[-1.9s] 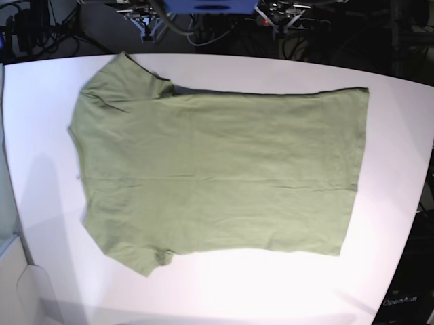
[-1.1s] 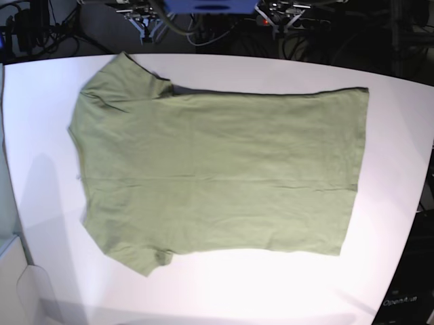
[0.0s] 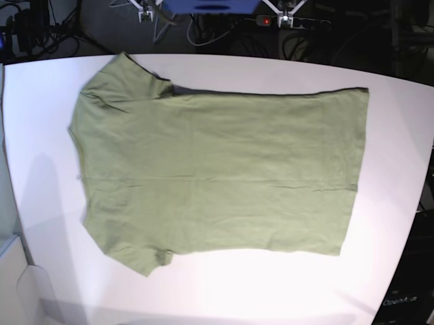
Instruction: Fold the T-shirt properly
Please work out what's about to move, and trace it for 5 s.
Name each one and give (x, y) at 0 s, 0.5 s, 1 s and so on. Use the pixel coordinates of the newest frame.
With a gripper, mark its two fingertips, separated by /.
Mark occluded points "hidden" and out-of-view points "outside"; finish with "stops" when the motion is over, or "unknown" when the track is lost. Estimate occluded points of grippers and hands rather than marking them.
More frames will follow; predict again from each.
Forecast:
robot's left gripper: (276, 11)/(276, 11) (302, 5)/(301, 5) outside outside outside (334, 24)/(333, 24) (363, 64)/(363, 64) (372, 75)/(371, 74) (375, 79)/(374, 79) (370, 83)/(369, 83) (370, 83)/(369, 83)
robot's right gripper: (154, 6)/(154, 6) outside outside outside outside (112, 13)/(111, 13) (104, 57)/(104, 57) (128, 78)/(105, 77) (106, 96)/(92, 89) (105, 89)/(91, 82) (102, 82)/(89, 75)

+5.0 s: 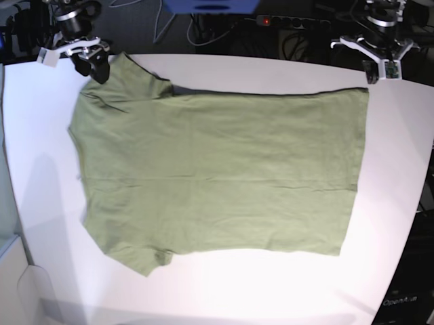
robot's left gripper: (370, 83)/(369, 83) (370, 83)/(369, 82) (369, 83)/(369, 83) (381, 90)/(359, 88) (398, 83)/(378, 85) (392, 87)/(373, 88) (392, 95)/(372, 97) (380, 97)/(360, 99) (369, 106)/(349, 106) (356, 108)/(354, 108) (373, 109)/(371, 109)
robot's right gripper: (102, 82)/(89, 75) (117, 85)/(103, 78) (116, 84)/(113, 83) (115, 84)/(114, 83) (115, 84)/(113, 83) (114, 84)/(112, 83) (114, 83)/(112, 83) (112, 84)/(111, 83) (116, 87)/(115, 87) (116, 88)/(115, 87) (117, 91)/(115, 91)

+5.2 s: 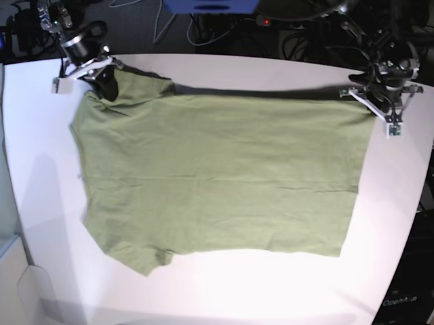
green T-shirt: (215, 172) (217, 182) (218, 192) (217, 197) stops
robot's left gripper: (376, 112)/(374, 112) (377, 125)/(375, 125) (377, 144)/(376, 145) (375, 169)/(373, 169) (365, 178)/(363, 178) (364, 179)/(363, 179) (365, 181)/(363, 181) (370, 176)/(357, 176) (370, 172)/(359, 173) (348, 163)/(347, 163) (350, 178)/(349, 178)
robot's right gripper: (114, 102)/(112, 101) (113, 134)/(112, 134) (112, 177)/(110, 176) (105, 191)/(103, 190) (100, 206)/(98, 205) (116, 205)/(115, 204) (110, 211)/(106, 209) (121, 207)/(101, 199) (120, 193)/(100, 186) (110, 189)/(109, 188) (108, 181)/(107, 180)

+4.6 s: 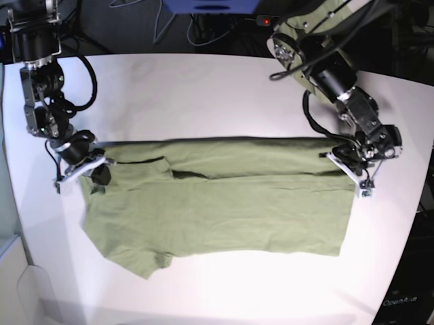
robot's left gripper: (345, 162)/(344, 162) (350, 177)/(349, 177) (348, 176)/(347, 176) (346, 171)/(345, 171) (339, 168)/(338, 168) stops
robot's right gripper: (108, 186)/(107, 186) (108, 177)/(107, 177) (111, 174)/(108, 173) (115, 175)/(104, 171) (121, 179)/(111, 175) (115, 185)/(114, 185) (109, 194)/(107, 194) (116, 192)/(111, 190) (117, 203)/(116, 203) (140, 224)/(139, 223) (131, 225)/(125, 223)

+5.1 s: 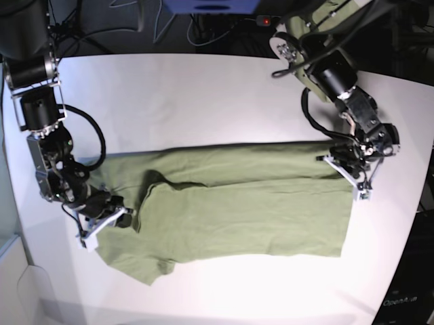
green T-shirt: (216, 205) (223, 201) (223, 196) (223, 179) (223, 159) (222, 151) (223, 150) stops
robot's left gripper: (340, 166)/(339, 166) (352, 160)/(351, 160) (353, 155)/(352, 155) (357, 141)/(356, 141) (362, 118)/(361, 118) (361, 107)/(360, 107) (361, 108)/(360, 108) (363, 111)/(362, 111) (390, 118)/(368, 118) (416, 145)/(395, 147) (404, 149)/(384, 150)
robot's right gripper: (130, 226)/(124, 224) (105, 197)/(99, 194) (98, 177)/(96, 176) (98, 142)/(96, 142) (94, 118)/(92, 118) (88, 111)/(86, 111) (78, 120)/(76, 120) (77, 137)/(75, 136) (77, 136)/(75, 136) (77, 204)/(75, 204) (146, 240)/(125, 246)

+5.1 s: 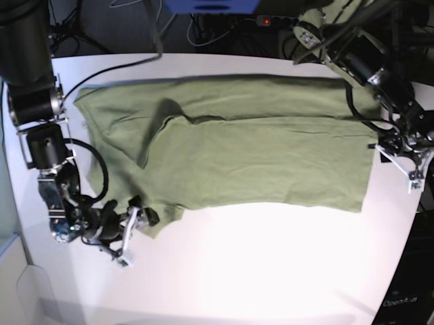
robot's left gripper: (407, 153)/(387, 154) (407, 160)/(387, 161) (403, 151)/(382, 152) (402, 148)/(382, 148) (403, 148)/(383, 148) (392, 179)/(372, 180) (368, 208)/(343, 209) (369, 215)/(345, 218) (381, 202)/(359, 208) (363, 205)/(341, 210) (356, 211)/(351, 212)
robot's right gripper: (157, 227)/(133, 238) (156, 227)/(132, 236) (150, 239)/(125, 244) (151, 225)/(127, 229) (140, 221)/(139, 221) (134, 222)/(133, 222) stops

